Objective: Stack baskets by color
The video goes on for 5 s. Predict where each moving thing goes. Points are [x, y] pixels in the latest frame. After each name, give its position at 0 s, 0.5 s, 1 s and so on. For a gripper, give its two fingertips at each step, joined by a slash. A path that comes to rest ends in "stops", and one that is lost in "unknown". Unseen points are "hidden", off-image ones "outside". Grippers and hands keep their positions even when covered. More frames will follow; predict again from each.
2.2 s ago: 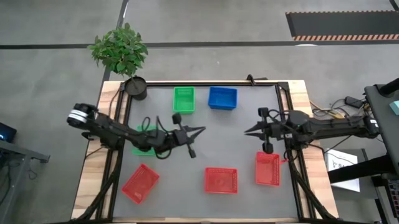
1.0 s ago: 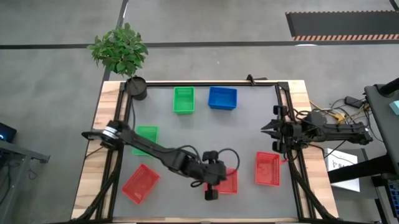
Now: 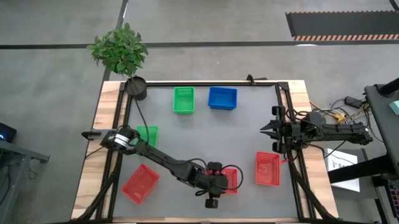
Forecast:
red plastic basket: [221, 180] [221, 179] [221, 178] [180, 181] [162, 180] [150, 180] [141, 179] [141, 181] stops
robot's left gripper: [226, 188]/[225, 193] [223, 191]/[222, 194] [222, 190]/[222, 190] [186, 190]/[186, 190] [155, 193]/[155, 193] [149, 190]/[149, 190] [149, 188]/[149, 188] [149, 189]/[150, 190] [152, 188]/[156, 192] [173, 175]/[175, 180] [157, 146]/[161, 149]

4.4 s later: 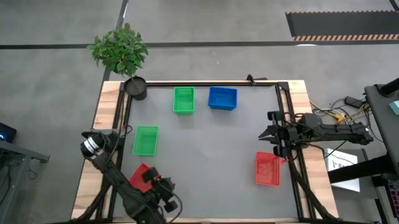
green plastic basket: [145, 140] [145, 140] [145, 140] [145, 140] [145, 140] [148, 138] [170, 126] [191, 114] [185, 99] [183, 96] [183, 96]
robot's left gripper: [172, 180]/[175, 184] [161, 150]/[164, 153] [153, 143]/[157, 144] [153, 153]/[153, 158] [149, 152]/[150, 157] [149, 156]/[149, 156] [167, 147]/[167, 148] [191, 124]/[191, 124] [188, 105]/[188, 105] stops
robot's right gripper: [256, 140]/[256, 139] [255, 137]/[255, 136] [253, 133]/[253, 132] [253, 130]/[253, 129] [254, 129]/[254, 129] [254, 130]/[254, 129] stops

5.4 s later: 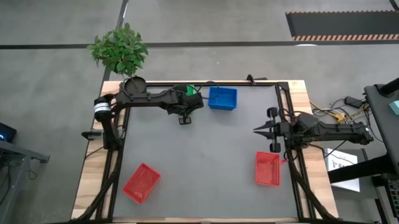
robot's left gripper: [186, 102]/[187, 106] [192, 109]/[192, 113] [207, 133]/[207, 138] [199, 124]/[199, 130] [195, 123]/[196, 128] [195, 123]/[196, 128] [195, 126]/[196, 131] [194, 123]/[195, 129] [197, 129]/[198, 135] [196, 138]/[196, 144] [202, 149]/[201, 155]
robot's right gripper: [251, 132]/[251, 131] [250, 135]/[250, 134] [249, 136]/[249, 135] [247, 145]/[246, 144] [253, 163]/[253, 163] [271, 187]/[271, 186] [263, 187]/[264, 182] [248, 164]/[250, 160] [250, 176]/[251, 172] [264, 188]/[264, 181] [264, 186]/[263, 181]

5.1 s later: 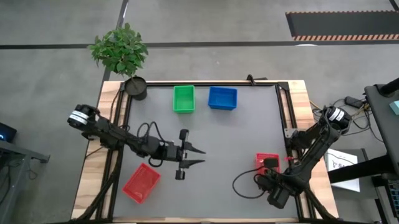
red plastic basket: [267, 170] [267, 170] [264, 171] [248, 171] [234, 184] [231, 185] [227, 176] [223, 168] [222, 165] [214, 162] [200, 158]
robot's left gripper: [204, 153]/[203, 159] [204, 161]/[203, 168] [202, 168]/[200, 174] [206, 181]/[204, 187] [215, 187]/[213, 193] [222, 183]/[219, 193] [226, 174]/[223, 184] [223, 174]/[221, 181] [221, 177]/[221, 177] [222, 173]/[222, 173] [211, 167]/[211, 167]
robot's right gripper: [264, 187]/[263, 181] [265, 188]/[264, 182] [264, 192]/[263, 187] [250, 186]/[250, 186] [247, 206]/[247, 206] [244, 201]/[244, 201] [237, 192]/[237, 192] [231, 183]/[231, 183] [229, 179]/[226, 176] [232, 171]/[228, 166] [236, 156]/[234, 153]

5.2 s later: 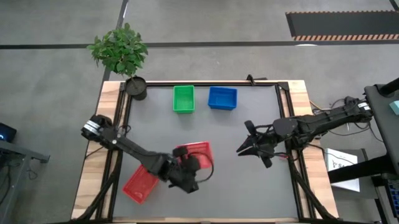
red plastic basket: [195, 156] [158, 167] [143, 173] [143, 172] [144, 170] [144, 171] [142, 175] [142, 180] [146, 180] stops
robot's left gripper: [200, 168]/[200, 168] [160, 177]/[160, 177] [150, 184]/[150, 184] [151, 182]/[152, 183] [150, 182]/[153, 184] [147, 186]/[151, 189] [145, 191]/[146, 192] [139, 201]/[139, 201] [144, 198]/[146, 199] [145, 196]/[148, 200] [150, 185]/[150, 186]

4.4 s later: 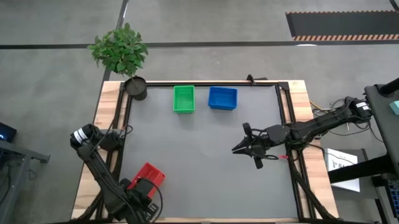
robot's left gripper: [142, 198]/[146, 202] [149, 186]/[150, 187] [154, 188]/[154, 188] [181, 178]/[181, 178] [191, 161]/[191, 161] [167, 135]/[167, 135] [158, 136]/[158, 136] stops
robot's right gripper: [234, 151]/[233, 150] [234, 151]/[233, 150] [234, 151]/[233, 150] [234, 153]/[234, 151] [235, 137]/[235, 135] [242, 128]/[242, 126] [248, 121]/[248, 120] [251, 122]/[251, 120] stops

